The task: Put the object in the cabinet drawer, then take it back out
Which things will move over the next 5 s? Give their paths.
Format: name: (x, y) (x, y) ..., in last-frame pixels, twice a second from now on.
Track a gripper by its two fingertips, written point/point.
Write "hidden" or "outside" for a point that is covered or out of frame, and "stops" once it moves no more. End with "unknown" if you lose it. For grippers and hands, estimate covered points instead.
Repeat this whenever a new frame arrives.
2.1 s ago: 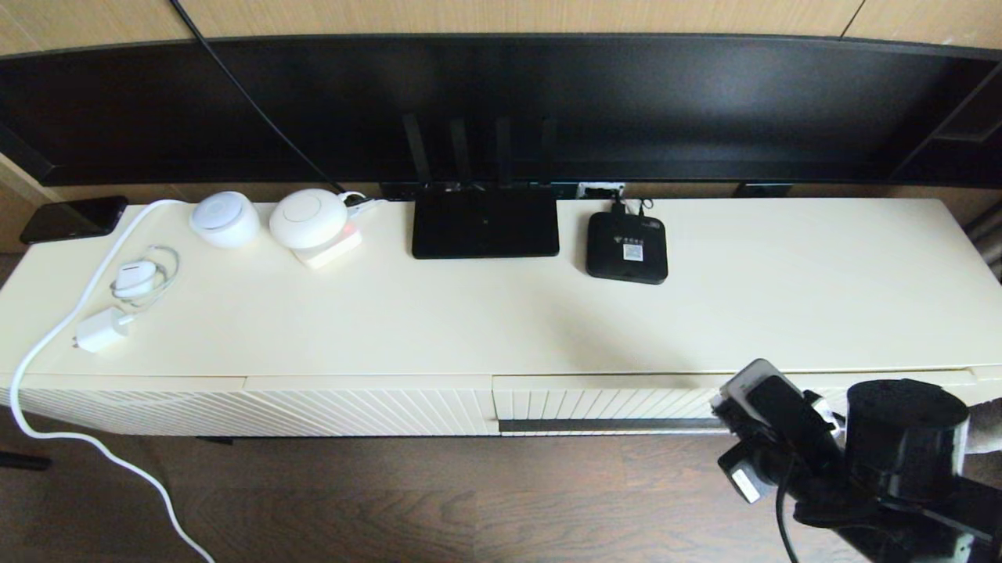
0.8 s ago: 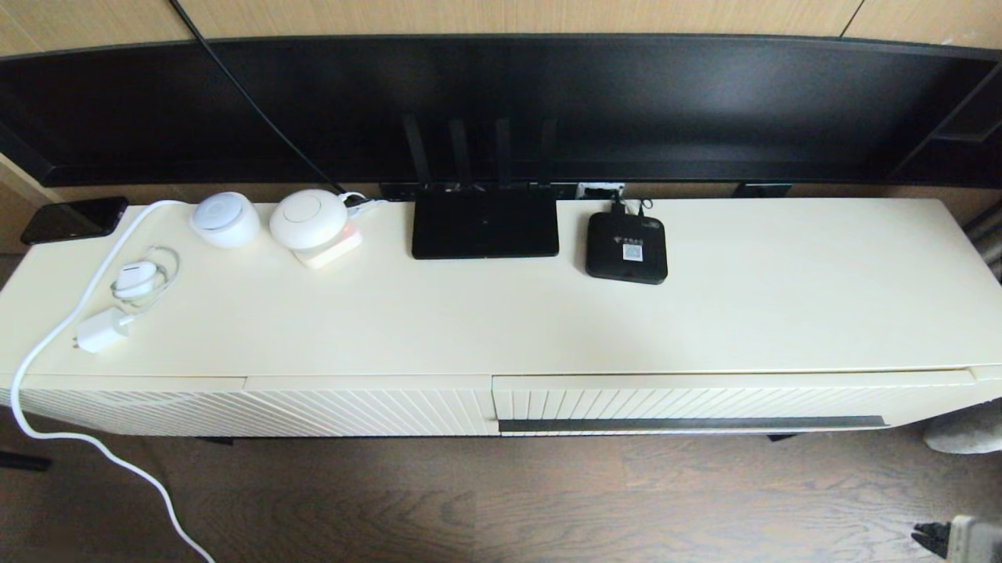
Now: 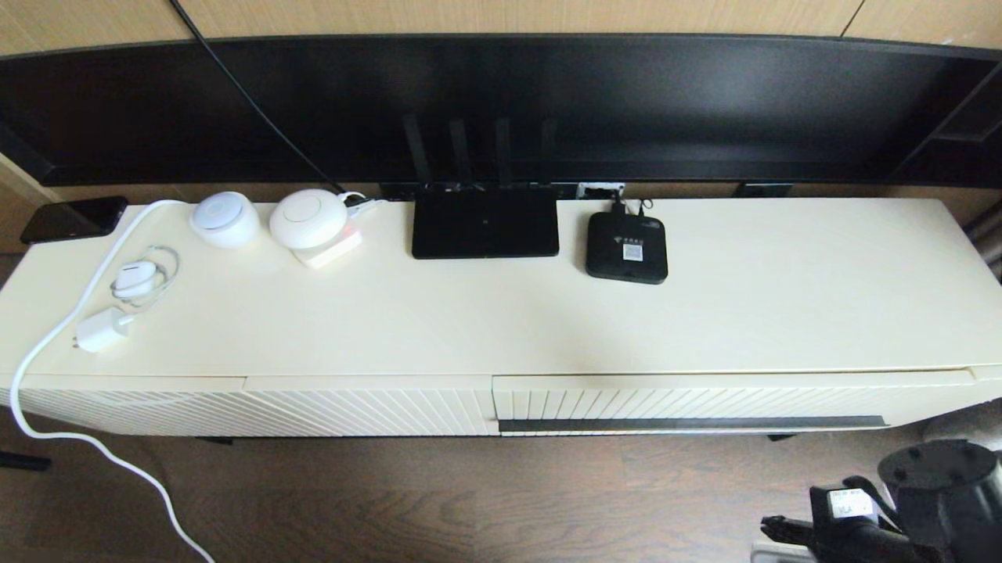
robot's right gripper: (755, 499)/(755, 497) (700, 466)/(700, 464) (703, 497)/(703, 495) (707, 517)/(701, 470) (705, 515)/(694, 446) (698, 509)/(688, 436) (692, 498)/(684, 425) (687, 485)/(682, 413) (688, 484)/(683, 414) (693, 492)/(686, 421) (700, 509)/(691, 435)

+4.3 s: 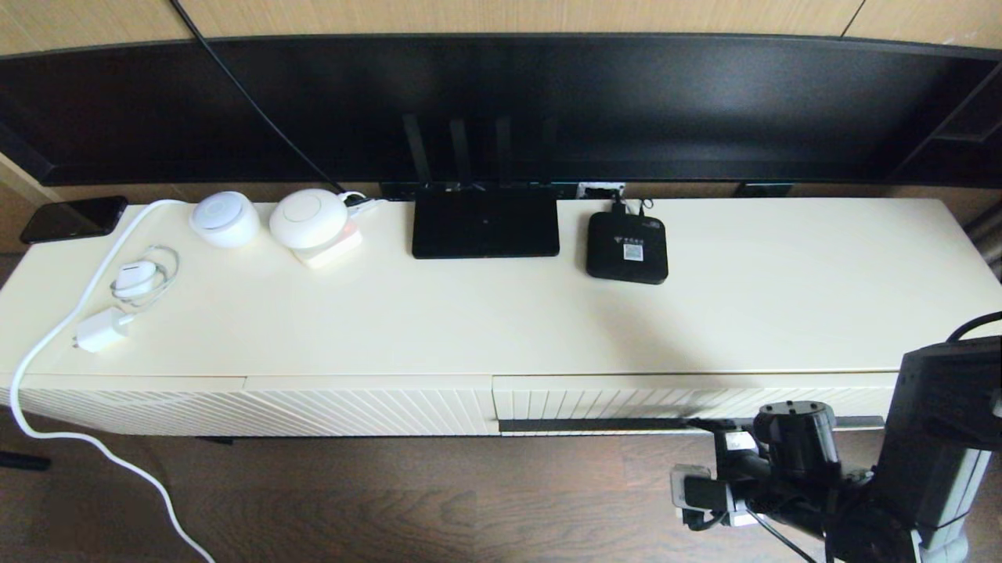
cream cabinet drawer: (708, 353) (708, 353) (708, 353) (708, 353) (708, 353) (708, 353) (710, 362) (714, 380) (717, 387) stops
robot's right gripper: (687, 481)/(683, 411) (699, 507)/(691, 433) (696, 501)/(688, 428) (686, 488)/(681, 416) (688, 488)/(682, 415) (687, 479)/(682, 408) (687, 488)/(681, 417) (703, 522)/(692, 446) (721, 553)/(706, 470) (739, 537)/(726, 449) (771, 521)/(765, 469)

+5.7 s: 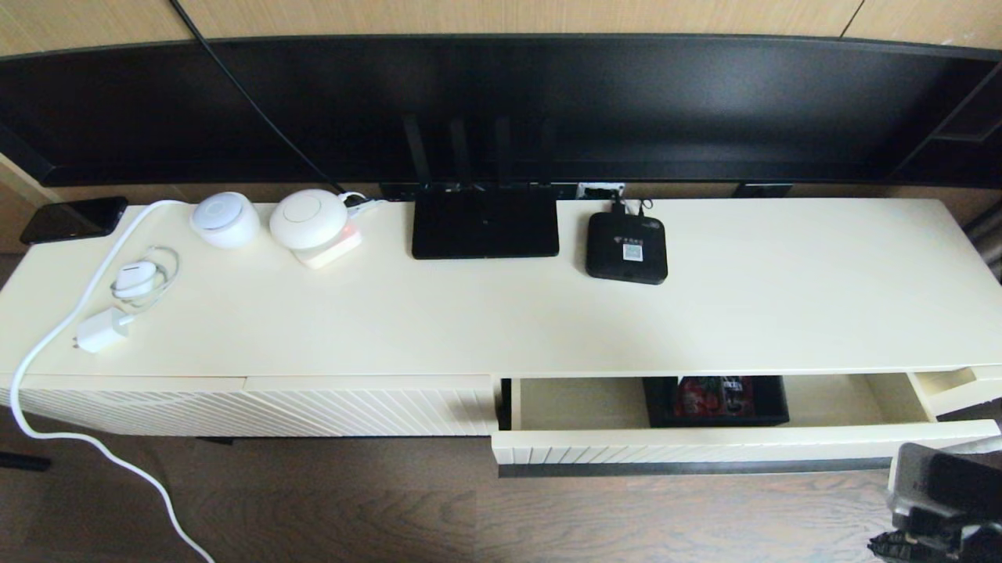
cream cabinet drawer: (719, 393) (719, 393) (719, 393) (719, 393) (719, 393) (719, 393) (723, 408) (727, 425) (733, 447) (739, 468) (739, 468)
black organizer box: (714, 382) (714, 382) (714, 382) (714, 382) (714, 382) (714, 382) (718, 398) (722, 416) (728, 439) (733, 460) (733, 460)
robot's right gripper: (866, 519)/(866, 517) (806, 431)/(808, 431) (771, 394)/(773, 394) (752, 379)/(754, 379) (741, 374)/(742, 374) (736, 381)/(738, 380) (738, 416)/(740, 416) (763, 450)/(765, 450) (783, 495)/(784, 495) (791, 521)/(793, 520) (792, 444)/(794, 444)

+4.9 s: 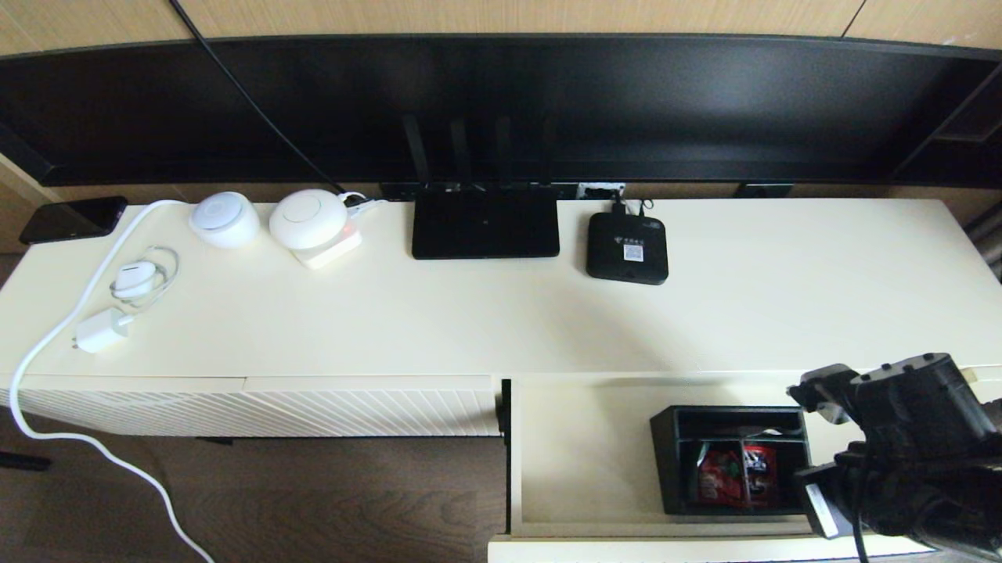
robot's right gripper: (790, 452)/(791, 451) (762, 435)/(808, 432) (724, 452)/(795, 455) (712, 453)/(792, 458) (711, 461)/(794, 469) (702, 465)/(783, 472) (699, 465)/(781, 472) (719, 469)/(761, 473) (738, 474)/(741, 474) (750, 464)/(754, 464) (758, 469)/(761, 469)

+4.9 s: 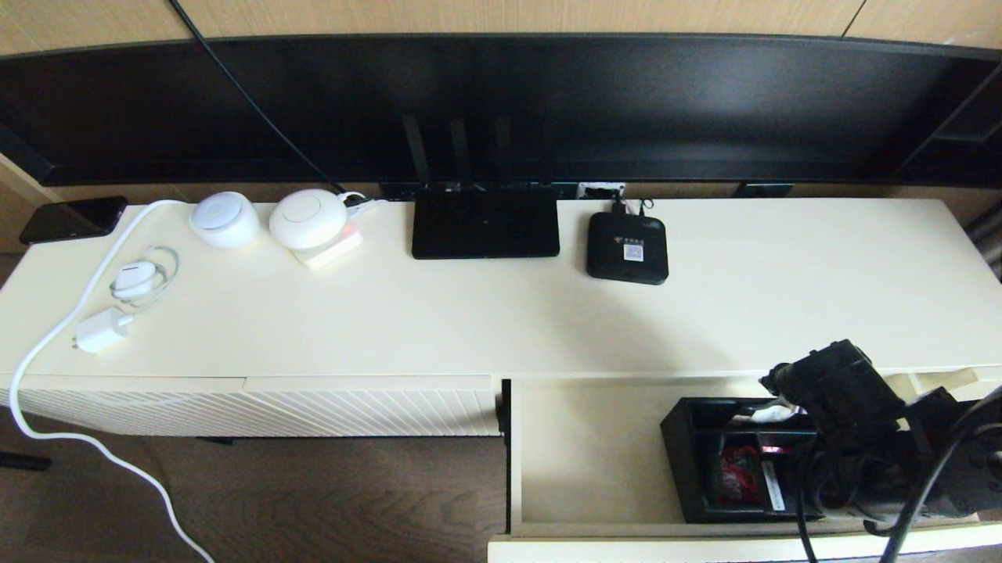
robot's right gripper: (757, 468)/(760, 468) (767, 461)/(770, 461) (766, 456)/(769, 456) (767, 446)/(770, 447) (764, 464)/(767, 464) (756, 458)/(759, 458) (739, 440)/(770, 441) (728, 435)/(794, 439) (725, 449)/(805, 458) (719, 461)/(805, 475) (722, 464)/(808, 479)

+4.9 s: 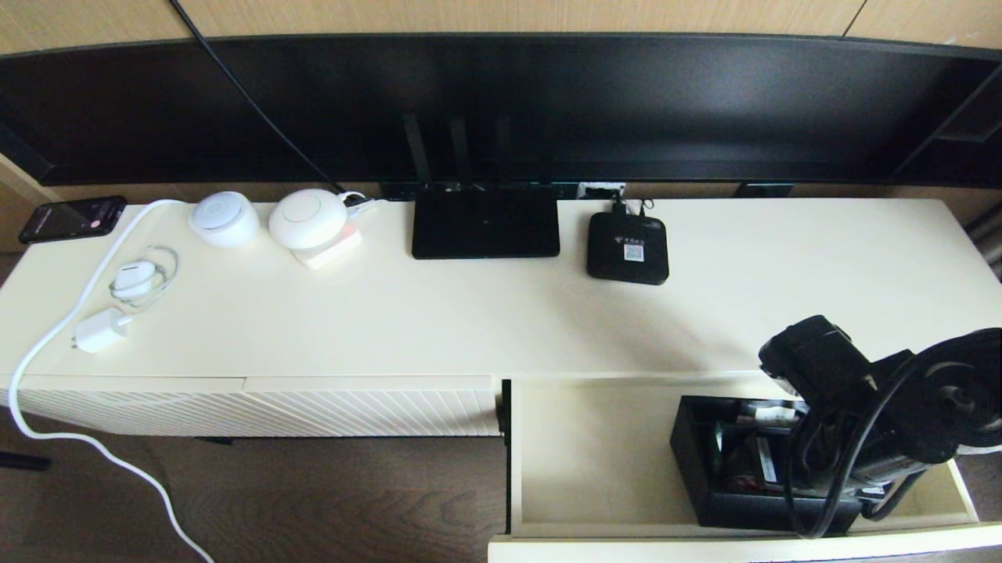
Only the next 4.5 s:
black organizer box: (761, 463) (762, 463) (762, 463) (761, 463) (766, 461) (773, 458) (789, 453) (816, 455) (822, 425) (804, 362)
robot's right gripper: (721, 464)/(807, 479) (723, 467)/(809, 482) (721, 467)/(807, 482) (747, 471)/(779, 476) (761, 472)/(766, 472) (768, 469)/(773, 469) (776, 458)/(781, 458) (802, 458)/(808, 459) (836, 435)/(841, 436) (801, 374)/(807, 375)

